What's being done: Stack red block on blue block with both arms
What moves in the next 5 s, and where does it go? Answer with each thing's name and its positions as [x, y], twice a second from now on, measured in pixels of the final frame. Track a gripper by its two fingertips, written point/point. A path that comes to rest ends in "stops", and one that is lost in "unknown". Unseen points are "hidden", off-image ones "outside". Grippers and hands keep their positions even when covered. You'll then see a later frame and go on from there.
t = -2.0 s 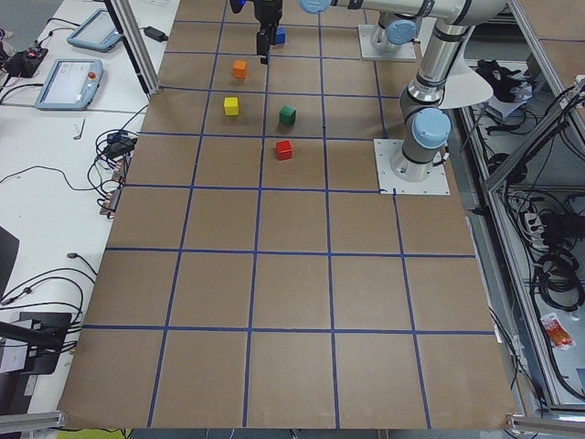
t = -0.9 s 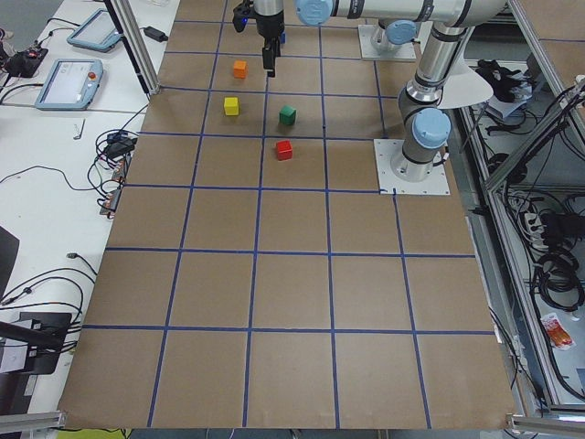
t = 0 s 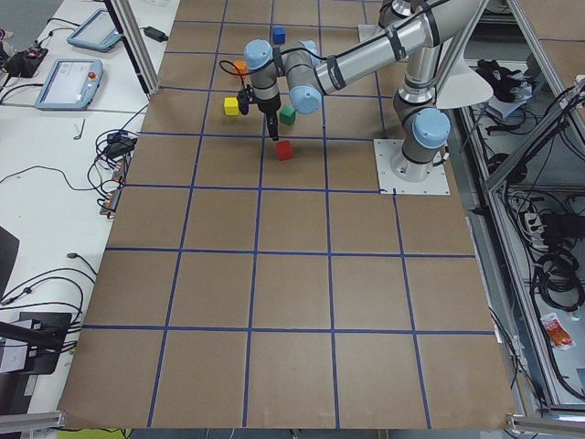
red block: [283, 150] [281, 148] [278, 146] [271, 129] [264, 99] [269, 78] [268, 81] [266, 87] stops
robot's left gripper: [277, 139]/[276, 120] [284, 154]/[282, 136] [283, 156]/[282, 146] [274, 144]/[274, 134] [261, 100]/[264, 90] [270, 83]/[272, 74] [270, 92]/[271, 83] [259, 85]/[263, 70] [253, 67]/[260, 49] [271, 62]/[278, 43] [277, 63]/[282, 44]
robot's right gripper: outside outside outside outside outside outside outside outside outside [279, 22]/[282, 9] [270, 53]/[274, 40]

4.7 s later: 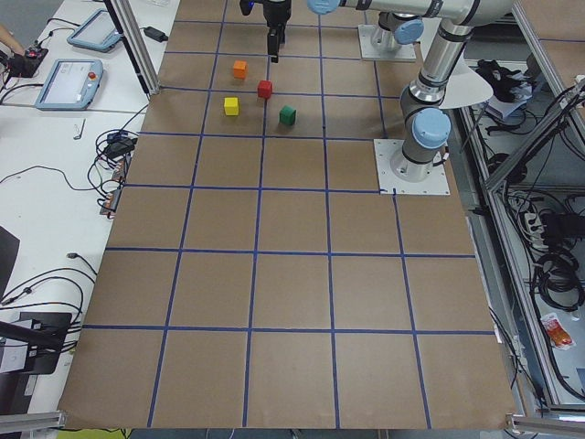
red block: [265, 89] [265, 89] [265, 89] [265, 89] [265, 89] [265, 89] [264, 82] [262, 61] [259, 41] hidden hidden
robot's right gripper: [276, 32]/[279, 19] [268, 62]/[273, 49] [261, 76]/[268, 64] [262, 86]/[269, 74] [264, 91]/[271, 80] [265, 93]/[272, 82] [266, 92]/[270, 86] [262, 86]/[266, 79] [258, 54]/[262, 47] [264, 25]/[267, 19] [273, 14]/[273, 6]

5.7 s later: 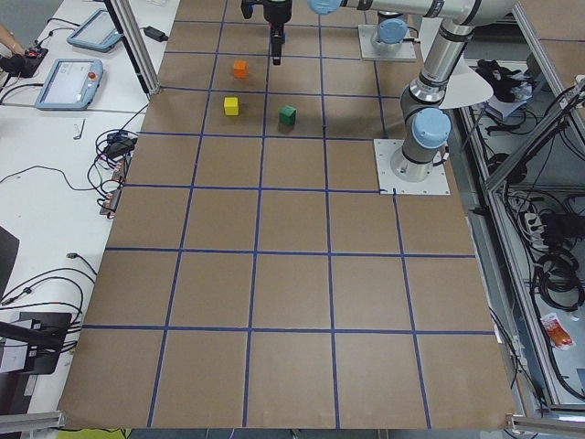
robot's right gripper: [278, 22]/[277, 16] [279, 26]/[278, 20] [280, 29]/[278, 23] [281, 29]/[279, 23] [282, 31]/[280, 23] [282, 23]/[280, 12] outside outside outside outside outside

